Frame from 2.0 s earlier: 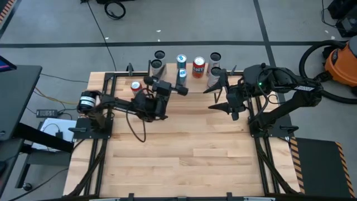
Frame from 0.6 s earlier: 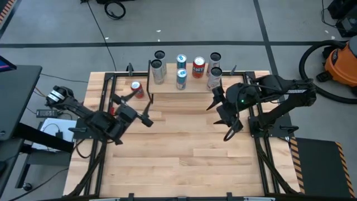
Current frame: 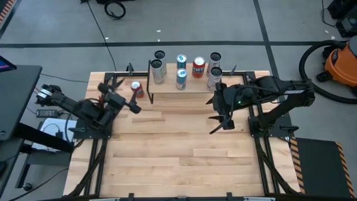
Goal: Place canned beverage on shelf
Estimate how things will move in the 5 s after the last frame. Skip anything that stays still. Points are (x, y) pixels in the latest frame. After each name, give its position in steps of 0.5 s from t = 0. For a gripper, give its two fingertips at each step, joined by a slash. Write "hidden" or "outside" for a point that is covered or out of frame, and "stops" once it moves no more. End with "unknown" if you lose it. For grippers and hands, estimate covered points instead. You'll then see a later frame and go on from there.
robot's left gripper: (126, 78)/(139, 87) (123, 79)/(136, 84) (123, 86)/(135, 90) (127, 91)/(138, 95) (128, 88)/(138, 91) (128, 87)/(138, 90) (130, 79)/(140, 82) (131, 82)/(141, 84) (132, 82)/(142, 84) stops
robot's right gripper: (209, 118)/(207, 105) (208, 120)/(207, 105) (208, 115)/(208, 100) (208, 110)/(209, 96) stops

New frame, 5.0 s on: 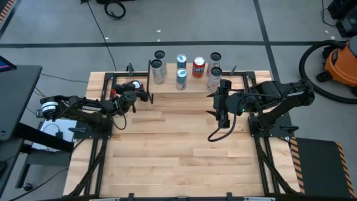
red soda can: (138, 89) (139, 92) (141, 95) (142, 99) (146, 103) (151, 107) (155, 110) (162, 109) (167, 107) (170, 106) (180, 104)
robot's left gripper: (133, 83)/(142, 86) (135, 85)/(143, 87) (135, 87)/(143, 90) (137, 91)/(145, 94) (142, 94)/(149, 98) (145, 98)/(153, 103) (151, 103)/(158, 107) (158, 101)/(165, 106) (164, 97)/(172, 102) (166, 97)/(173, 102) (178, 94)/(185, 100)

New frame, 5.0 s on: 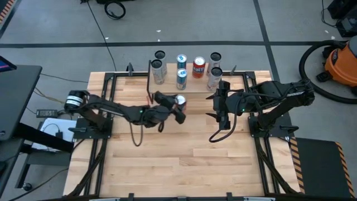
red soda can: (180, 104) (191, 95) (194, 88) (195, 84) (197, 83) stops
robot's left gripper: (178, 94)/(185, 100) (188, 86)/(196, 92) (190, 78)/(198, 84) (192, 74)/(199, 80) (194, 72)/(201, 79) (196, 72)/(203, 78) (196, 74)/(203, 80) (196, 73)/(204, 79) stops
robot's right gripper: (206, 114)/(206, 99) (207, 115)/(206, 101) (210, 110)/(210, 95) stops

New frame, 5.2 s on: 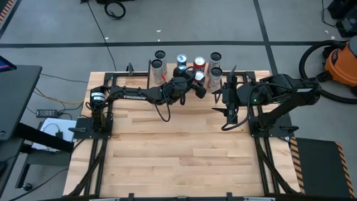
robot's left gripper: (196, 70)/(204, 77) (196, 68)/(205, 75) (200, 69)/(208, 78) (199, 76)/(206, 85) (189, 91)/(192, 95) (163, 96)/(164, 98) (145, 95)/(145, 95) (137, 91)/(137, 91) stops
robot's right gripper: (212, 109)/(212, 94) (212, 109)/(212, 94) (212, 109)/(212, 94) (212, 109)/(212, 94) (212, 108)/(213, 97) (207, 109)/(207, 105) (196, 100)/(196, 99) (197, 91)/(198, 91) (198, 88)/(198, 88) (198, 86)/(198, 86) (196, 91)/(196, 90)

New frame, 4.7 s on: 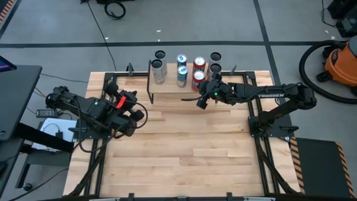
robot's left gripper: (136, 91)/(136, 91) (136, 91)/(136, 91) (128, 86)/(128, 87) (126, 89)/(126, 89) (126, 90)/(126, 90) (126, 90)/(126, 90) (126, 90)/(126, 90) (126, 90)/(126, 90) (125, 87)/(125, 87) (117, 83)/(117, 83) (117, 85)/(117, 86)
robot's right gripper: (197, 87)/(197, 87) (195, 92)/(195, 91) (189, 96)/(189, 96) (181, 94)/(182, 89) (169, 98)/(172, 89) (169, 96)/(172, 87) (169, 95)/(173, 83) (168, 100)/(172, 86) (165, 101)/(170, 84) (150, 90)/(159, 76) (145, 81)/(158, 73)

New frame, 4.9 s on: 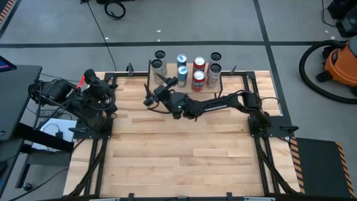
robot's left gripper: (118, 85)/(118, 85) (116, 86)/(116, 86) (111, 83)/(111, 84) stops
robot's right gripper: (145, 83)/(157, 73) (150, 76)/(164, 72) (148, 79)/(162, 74) (149, 74)/(162, 70) (143, 78)/(155, 71) (140, 84)/(152, 73) (135, 88)/(146, 76) (146, 79)/(160, 72) (149, 73)/(164, 68) (146, 75)/(160, 68) (147, 74)/(160, 69)

